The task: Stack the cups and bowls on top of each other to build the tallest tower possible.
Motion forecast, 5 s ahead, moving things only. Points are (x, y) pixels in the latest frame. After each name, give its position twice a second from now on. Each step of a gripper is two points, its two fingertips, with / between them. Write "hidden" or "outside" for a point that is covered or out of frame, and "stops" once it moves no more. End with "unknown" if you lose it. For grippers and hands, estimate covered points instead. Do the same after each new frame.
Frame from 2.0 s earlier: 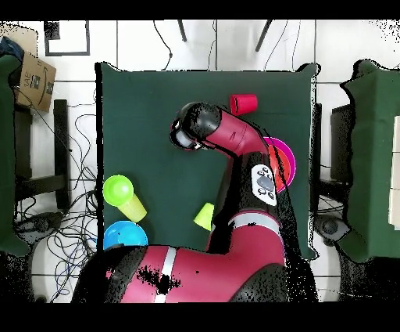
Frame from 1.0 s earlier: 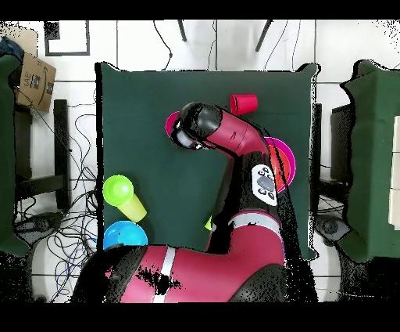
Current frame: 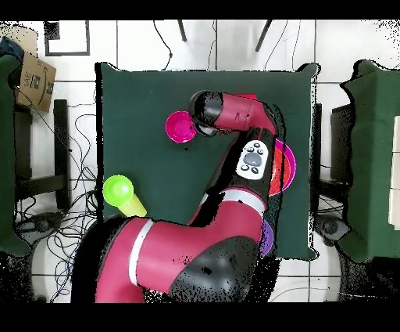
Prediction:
red cup: (244, 104) hidden hidden hidden hidden hidden hidden hidden (230, 107) (219, 110) (214, 113)
gripper: (220, 120)/(230, 126) (226, 112)/(235, 118) (235, 106)/(245, 110) (245, 103)/(255, 107) (247, 103)/(257, 107) (251, 107)/(251, 107) (254, 105)/(254, 105) (245, 101)/(245, 101) (230, 106)/(230, 106) (227, 117)/(227, 117) (227, 122)/(227, 122)

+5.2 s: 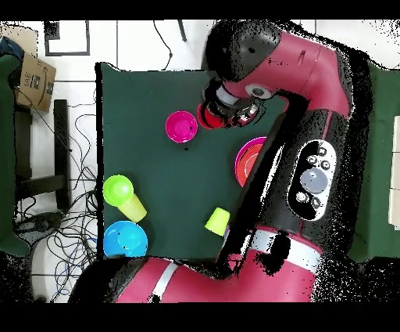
red cup: (214, 115) (223, 118) (238, 126) (249, 136) (248, 145) (248, 145) (249, 146) (251, 147) stops
gripper: (230, 123)/(230, 123) (243, 126)/(243, 126) (257, 132)/(257, 132) (264, 144)/(264, 144) (262, 153)/(262, 153) (261, 152)/(261, 152) (262, 153)/(262, 153) (264, 153)/(264, 153) (264, 154)/(264, 154) stops

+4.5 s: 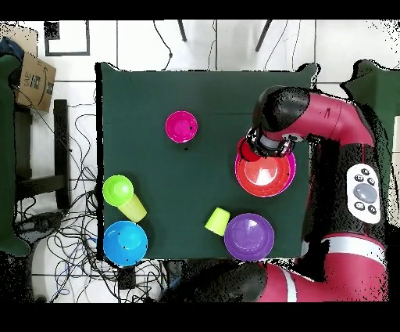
red cup: (251, 148) (251, 150) (251, 151) (251, 151) (255, 152) (261, 157) (260, 160) (253, 162) (251, 162) (256, 163) (258, 163)
gripper: (264, 154)/(264, 154) (263, 157)/(263, 157) (263, 157)/(263, 157) (263, 157)/(263, 157) (267, 159)/(267, 159) (275, 164)/(275, 164) (270, 167)/(270, 167) (262, 169)/(262, 169) (261, 169)/(261, 169) (257, 166)/(260, 168) (254, 165)/(266, 169)

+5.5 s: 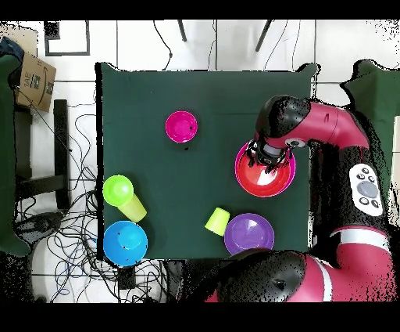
red cup: (252, 162) (252, 162) (252, 162) (252, 162) (252, 162) (252, 162) (252, 158) (252, 157) (256, 157) (261, 160) (261, 160)
gripper: (254, 166)/(266, 171) (254, 168)/(267, 173) (256, 168)/(267, 173) (256, 167)/(267, 172) (258, 165)/(270, 170) (256, 165)/(268, 170) (244, 165)/(255, 169) (242, 165)/(254, 168) (247, 164)/(259, 167) (262, 166)/(275, 168) (272, 163)/(285, 165)

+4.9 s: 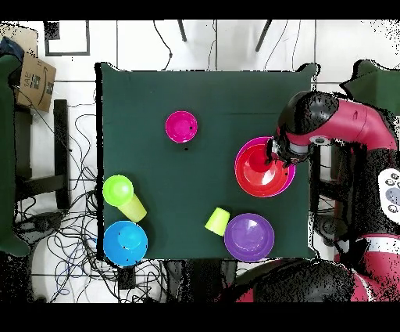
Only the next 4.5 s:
gripper: (271, 163)/(284, 166) (272, 163)/(285, 165) (266, 156)/(280, 159) (260, 111)/(274, 112) (219, 92)/(234, 93) (185, 90)/(200, 93) (185, 97)/(199, 101) (198, 107)/(211, 111) (202, 111)/(214, 116) (196, 107)/(207, 114)

